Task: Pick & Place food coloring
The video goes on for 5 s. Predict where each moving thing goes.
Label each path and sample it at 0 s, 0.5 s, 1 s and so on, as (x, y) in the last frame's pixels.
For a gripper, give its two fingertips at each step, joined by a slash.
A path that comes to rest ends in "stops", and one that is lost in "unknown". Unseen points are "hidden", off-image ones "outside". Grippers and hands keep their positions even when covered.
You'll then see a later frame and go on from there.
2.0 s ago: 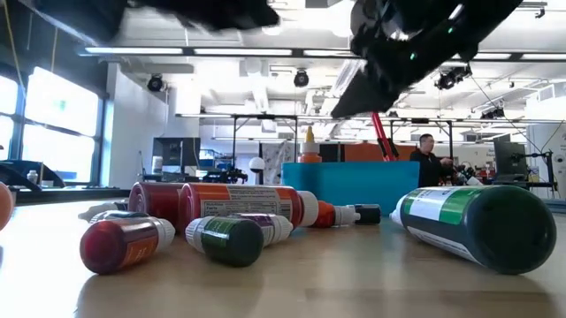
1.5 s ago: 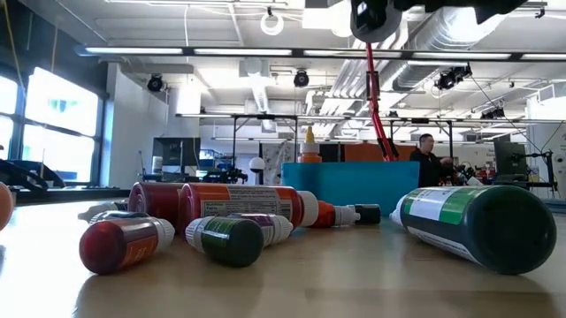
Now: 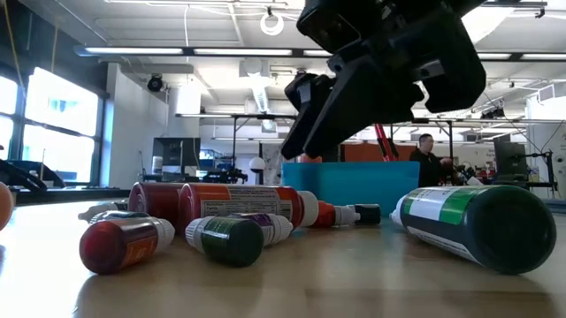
red bottle with orange label: (251, 209) (251, 209) (252, 209) (265, 198) (305, 161) (341, 146) (351, 154) (346, 168) (341, 172) (329, 174) (325, 175)
robot's right gripper: (303, 153)/(281, 153) (307, 203)/(281, 197) (307, 215)/(284, 210) (306, 217)/(295, 217) (356, 134)/(344, 129) (382, 106)/(370, 99) (361, 135)/(348, 130) (357, 150)/(343, 147) (354, 157)/(340, 154) (347, 158)/(327, 151) (334, 136)/(315, 125)

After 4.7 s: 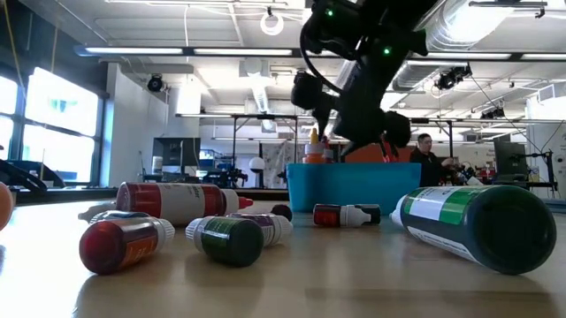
robot's left gripper: outside outside outside outside outside outside outside outside outside (206, 3)/outside (209, 155)/(217, 135)
robot's right gripper: (341, 150)/(319, 141) (340, 125)/(325, 112) (348, 84)/(344, 70) (359, 65)/(366, 82) (386, 122)/(410, 144) (408, 155)/(430, 171) (372, 141)/(386, 159) (410, 153)/(425, 170) (412, 154)/(431, 171) (438, 159)/(454, 175) (467, 155)/(472, 173)

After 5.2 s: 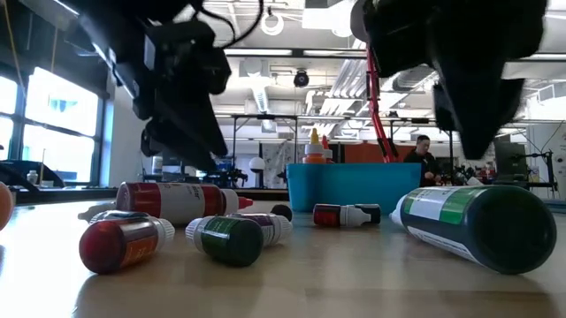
dark red bottle with white label: (179, 204) (175, 204) (172, 204) (156, 204) (137, 205) (128, 204) (120, 203) (119, 203) (118, 203) (114, 203) (109, 202)
robot's left gripper: (212, 171)/(221, 153) (212, 165)/(223, 151) (213, 192)/(224, 184) (202, 203)/(214, 197) (184, 222)/(197, 219) (181, 223)/(188, 222) (184, 224)/(187, 223) (186, 210)/(191, 210) (178, 193)/(184, 191) (167, 206)/(174, 205) (157, 209)/(161, 210)
robot's right gripper: (461, 136)/(461, 156) (390, 62)/(392, 69) (391, 44)/(394, 49) stops

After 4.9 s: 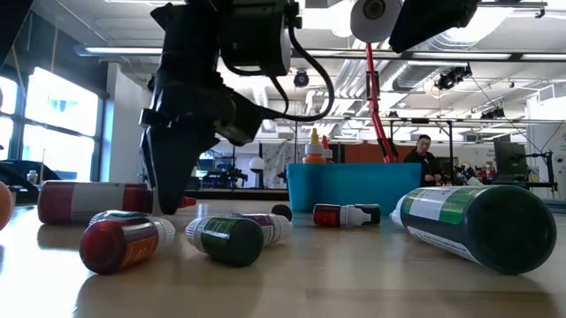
dark red bottle with white label: (109, 202) (109, 202) (143, 189) (196, 146) (233, 55) (272, 94) (290, 116) (308, 139) (311, 146) (312, 157) (313, 170)
robot's left gripper: (157, 210)/(162, 211) (149, 217)/(152, 217) (156, 219)/(157, 221) (246, 141)/(249, 142) (259, 39)/(264, 37) (279, 81)/(282, 76) (306, 108)/(309, 104) (324, 119)/(328, 116) (324, 123)/(328, 120) (324, 142)/(330, 140) (321, 160)/(329, 158)

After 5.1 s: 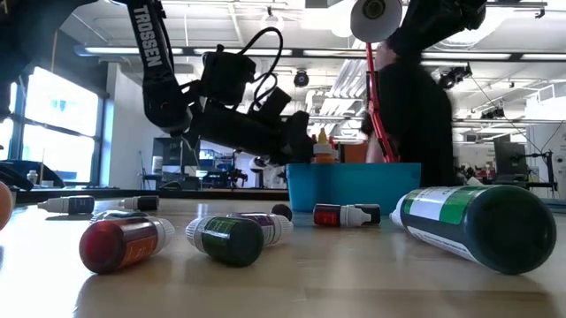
red bottle with orange label: (331, 175) (331, 175) (331, 175) (331, 175) (331, 175) hidden hidden hidden (317, 175) stops
orange bottle with yellow tip: (322, 173) (322, 173) (322, 173) (322, 173) (322, 173) (322, 173) (321, 173) (320, 173) (312, 173) (305, 173) (301, 173)
robot's left gripper: (318, 161)/(328, 158) (319, 128)/(330, 121) (307, 68)/(314, 58) (298, 46)/(304, 35) (299, 47)/(304, 36) (298, 52)/(303, 41) (296, 58)/(302, 49) (297, 56)/(303, 46) (299, 51)/(304, 39) (301, 48)/(305, 36) (301, 47)/(305, 35)
robot's right gripper: (395, 52)/(400, 54) (395, 52)/(400, 55) (343, 114)/(347, 116) (352, 143)/(352, 143) (338, 171)/(338, 171) (324, 185)/(324, 185) (332, 160)/(332, 160) (335, 174)/(335, 174) (320, 164)/(320, 164) (324, 195)/(324, 195) (312, 187)/(312, 187)

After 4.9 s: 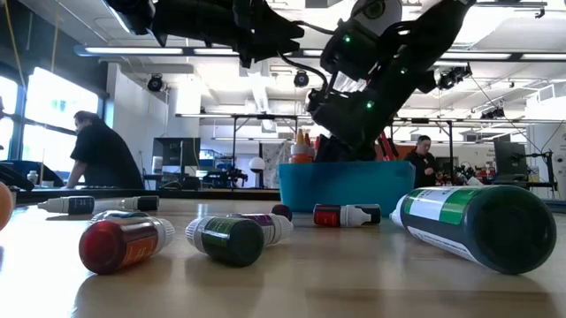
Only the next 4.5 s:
robot's left gripper: (301, 47)/(305, 34) (300, 50)/(304, 37) (295, 68)/(298, 53) (265, 69)/(247, 45) (181, 102)/(154, 66) outside outside outside outside outside
robot's right gripper: (312, 187)/(312, 187) (312, 186)/(312, 186) (338, 111)/(338, 111) (327, 45)/(327, 46) (317, 51)/(316, 52) stops

